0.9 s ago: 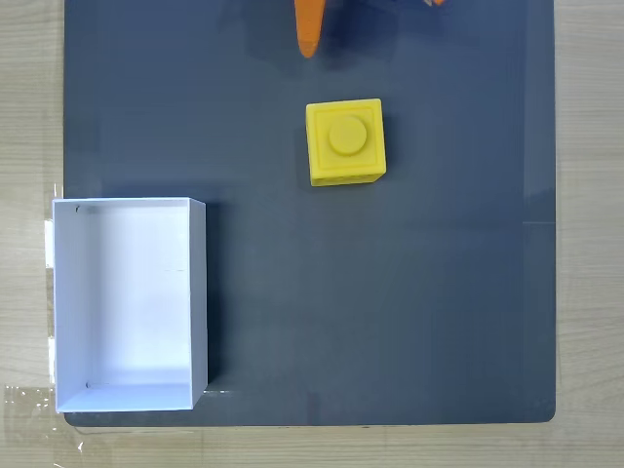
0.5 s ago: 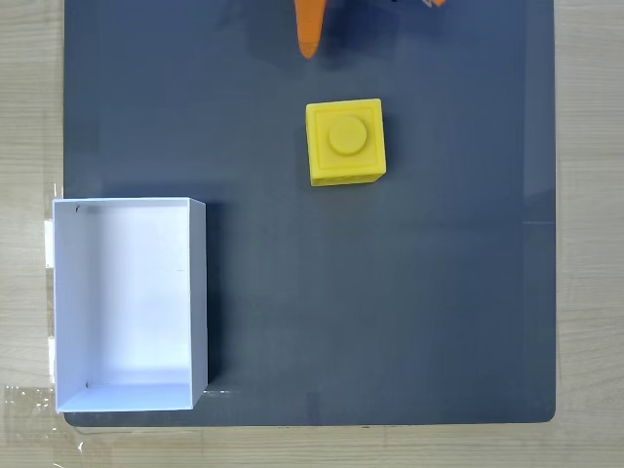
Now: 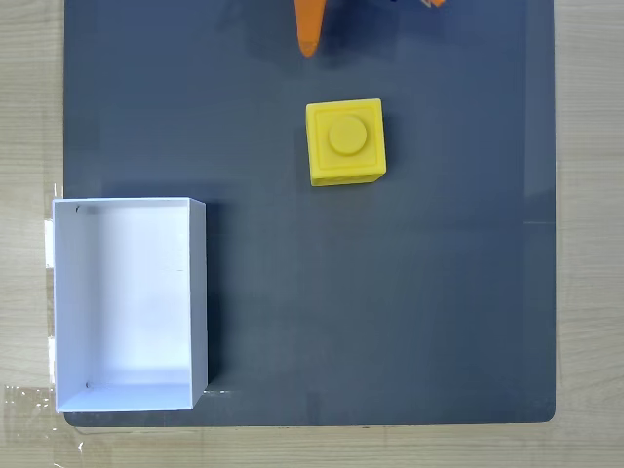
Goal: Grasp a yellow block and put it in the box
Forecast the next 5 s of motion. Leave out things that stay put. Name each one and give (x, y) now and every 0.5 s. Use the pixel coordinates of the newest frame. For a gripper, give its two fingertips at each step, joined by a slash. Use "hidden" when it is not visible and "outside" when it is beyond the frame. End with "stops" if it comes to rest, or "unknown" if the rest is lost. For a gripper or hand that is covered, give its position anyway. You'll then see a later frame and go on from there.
yellow block: (346, 142) (346, 142) (346, 142) (346, 140) (346, 138) (323, 236) (117, 351) (88, 369) (115, 363) (141, 357) (140, 356)
gripper: (307, 49)/(308, 53) (314, 51)/(315, 59) (335, 52)/(351, 135) (331, 89)/(346, 185) (336, 105)/(345, 154) (337, 183)/(348, 238) (79, 340)/(44, 395) (116, 329)/(97, 375) (126, 320)/(110, 382) (124, 313)/(99, 407) (183, 205)/(178, 216)

